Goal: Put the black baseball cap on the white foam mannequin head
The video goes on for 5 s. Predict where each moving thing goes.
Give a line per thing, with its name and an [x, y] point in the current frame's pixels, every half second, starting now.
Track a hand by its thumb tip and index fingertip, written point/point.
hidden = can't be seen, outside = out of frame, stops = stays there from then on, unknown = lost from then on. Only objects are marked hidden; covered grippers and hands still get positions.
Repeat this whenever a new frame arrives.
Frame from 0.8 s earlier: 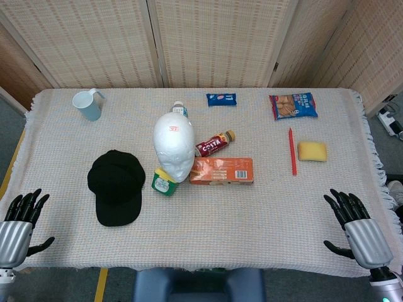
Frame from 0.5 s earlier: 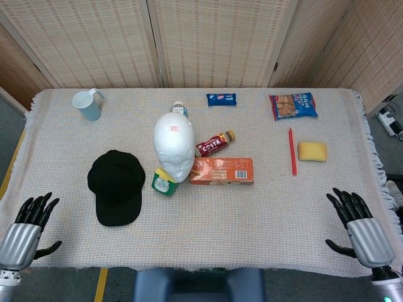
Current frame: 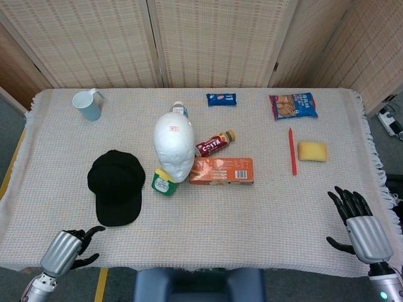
black baseball cap: [117, 187] [117, 187] [117, 187] [117, 187] [116, 187] [113, 182] [103, 164] [113, 143] [136, 123] [169, 130] [176, 144]
left robot hand: [99, 255]/[105, 228] [121, 246]/[125, 233] [128, 235]/[134, 221] [125, 227]/[129, 212] [120, 224]/[123, 210] [112, 217]/[114, 205] [98, 197]/[94, 186] [106, 176]/[104, 167] [126, 159]/[128, 151] [160, 170]/[164, 161] [169, 184]/[172, 174]
right robot hand: [327, 238]/[328, 193] [333, 234]/[337, 188] [335, 233]/[339, 187] [336, 234]/[339, 188] [335, 236]/[338, 189] [333, 238]/[336, 191] [332, 239]/[332, 192] [333, 238]/[334, 192] [336, 237]/[338, 190] [340, 235]/[344, 187] [342, 234]/[347, 186]

